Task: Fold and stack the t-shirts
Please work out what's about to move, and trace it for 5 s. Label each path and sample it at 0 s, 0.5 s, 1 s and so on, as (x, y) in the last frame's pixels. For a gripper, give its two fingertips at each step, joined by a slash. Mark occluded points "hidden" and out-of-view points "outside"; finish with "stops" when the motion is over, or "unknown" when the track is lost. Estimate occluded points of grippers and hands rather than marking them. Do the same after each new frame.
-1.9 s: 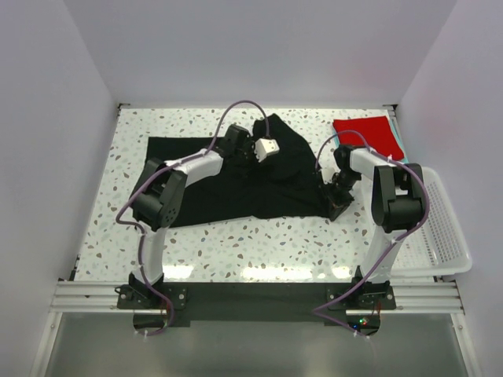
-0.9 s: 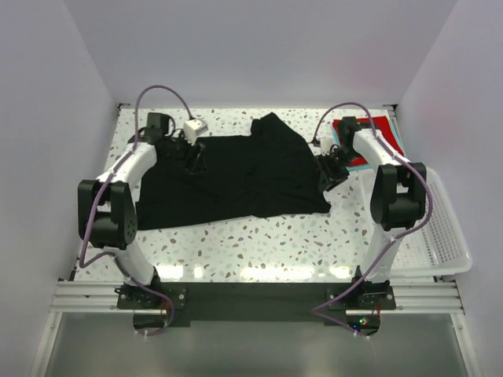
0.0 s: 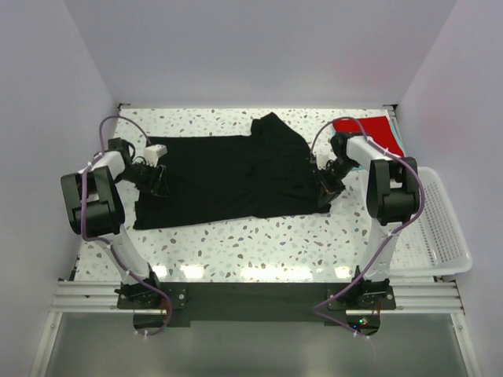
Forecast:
black t-shirt: (234, 176) (234, 177) (234, 177) (234, 177) (234, 178) (234, 178) (233, 179) (235, 186) stops
robot's left gripper: (160, 192)/(169, 195) (160, 192)/(167, 194) (160, 192)/(167, 194) (159, 192)/(165, 194) (159, 192)/(165, 194) (149, 183)/(157, 187) (153, 213)/(158, 216) (152, 222)/(156, 226) (148, 191)/(157, 198) (140, 150)/(151, 155) (140, 149)/(151, 152)
robot's right gripper: (320, 207)/(320, 207) (326, 216)/(331, 215) (322, 213)/(326, 212) (327, 214)/(327, 214) (328, 221)/(330, 221) (325, 197)/(328, 196) (314, 216)/(316, 215) (320, 229)/(322, 228) (305, 178)/(310, 175) (292, 147)/(301, 144) (288, 139)/(297, 137)

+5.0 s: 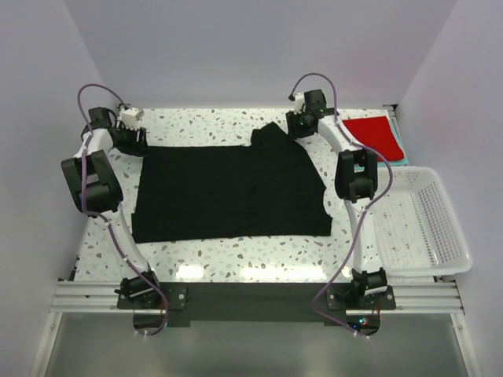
black t-shirt: (235, 188) (235, 188) (235, 188) (235, 188) (235, 188) (235, 188) (235, 188) (235, 188) (234, 187) (231, 192) (234, 200)
robot's left gripper: (140, 149)/(151, 152) (139, 150)/(150, 153) (138, 147)/(149, 150) (141, 143)/(151, 147) (148, 142)/(153, 145) (150, 142)/(155, 146) (149, 146)/(153, 148) (152, 148)/(152, 148) (146, 140)/(146, 140) (142, 149)/(142, 149) (141, 168)/(141, 168)
robot's right gripper: (288, 139)/(296, 136) (282, 138)/(290, 135) (284, 140)/(286, 138) (284, 139)/(284, 139) (285, 139)/(285, 139) (285, 139)/(285, 139) (285, 139)/(285, 139) (286, 140)/(286, 140) (294, 136)/(294, 136) (300, 146)/(300, 146) (308, 162)/(308, 162)

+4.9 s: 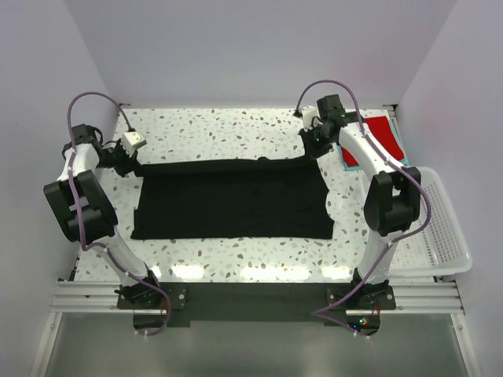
black t-shirt: (233, 199) (234, 207) stops
robot's left gripper: (141, 166)/(141, 166) (142, 180)/(142, 180) (145, 197)/(145, 197) (142, 188)/(142, 188) (140, 182)/(140, 182) (140, 186)/(140, 186) (142, 194)/(142, 196) (137, 188)/(140, 196) (159, 181)/(162, 190) (188, 181)/(191, 192) (203, 191)/(205, 200)
robot's right gripper: (307, 159)/(307, 159) (311, 183)/(311, 183) (310, 199)/(310, 199) (309, 190)/(309, 190) (311, 189)/(311, 189) (309, 200)/(309, 200) (308, 202)/(308, 202) (308, 205)/(308, 205) (307, 207)/(307, 207) (306, 208)/(308, 206) (302, 205)/(306, 203)

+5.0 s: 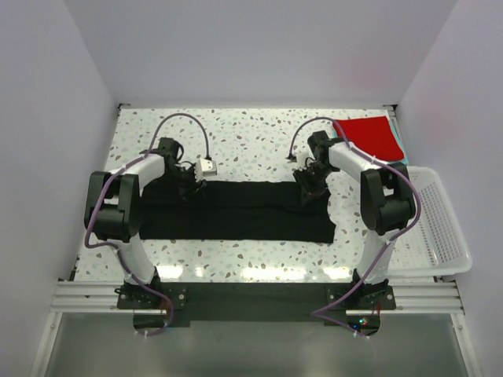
black t-shirt: (234, 210) (234, 210) (234, 210) (234, 210) (234, 210) (235, 206) (235, 193) (236, 194) (236, 202) (237, 206) (237, 206)
robot's left gripper: (204, 192)/(205, 200) (195, 190)/(196, 199) (153, 184)/(156, 193) (149, 192)/(151, 199) (149, 197)/(149, 197) (148, 173)/(148, 173) (145, 148)/(145, 148) (148, 145)/(148, 145) (148, 166)/(148, 166) (154, 193)/(154, 193) (154, 195)/(154, 195)
robot's right gripper: (302, 205)/(306, 204) (303, 205)/(306, 204) (305, 206)/(305, 206) (307, 205)/(307, 205) (308, 204)/(308, 204) (312, 170)/(312, 170) (310, 143)/(310, 143) (310, 144)/(310, 144) (313, 169)/(313, 169) (313, 183)/(313, 183) (313, 184)/(313, 184)

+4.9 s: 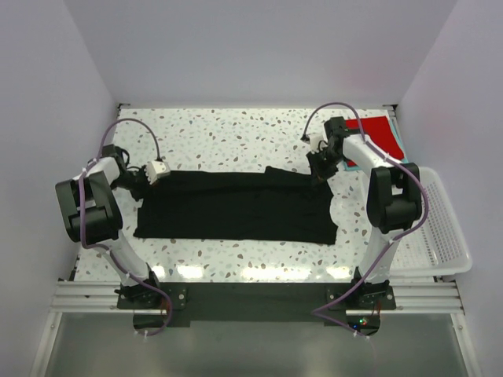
robot's left gripper: (155, 195)/(155, 195) (153, 191)/(153, 191) (152, 195)/(153, 200) (215, 169)/(216, 180) (254, 177)/(259, 183) (265, 179)/(269, 183) (272, 178)/(273, 179) (272, 179)/(273, 179) (271, 179)/(272, 179) (269, 194)/(269, 194) (272, 186)/(272, 187)
robot's right gripper: (313, 185)/(313, 185) (313, 185)/(313, 185) (311, 198)/(313, 198) (310, 191)/(317, 189) (306, 192)/(313, 193) (307, 192)/(315, 193) (307, 192)/(312, 192) (310, 192)/(310, 192) (313, 188)/(313, 188) (313, 198)/(313, 198) (314, 191)/(314, 191)

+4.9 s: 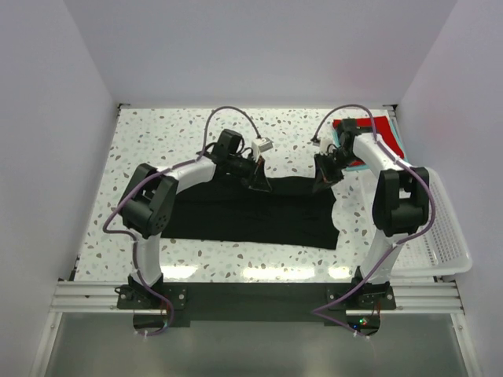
robot's left gripper: (271, 189)/(271, 189) (271, 189)/(271, 189) (269, 199)/(269, 200) (264, 216)/(264, 222) (261, 213)/(260, 221) (259, 206)/(258, 215) (246, 197)/(247, 206) (239, 199)/(240, 208) (239, 199)/(240, 208) (237, 200)/(238, 209) (225, 196)/(227, 203)
robot's right gripper: (314, 192)/(314, 192) (316, 198)/(316, 198) (315, 206)/(315, 206) (315, 223)/(318, 221) (306, 204)/(317, 200) (306, 205)/(312, 204) (310, 208)/(310, 208) (311, 217)/(313, 215) (310, 214)/(312, 213) (309, 220)/(309, 220) (303, 231)/(308, 225)

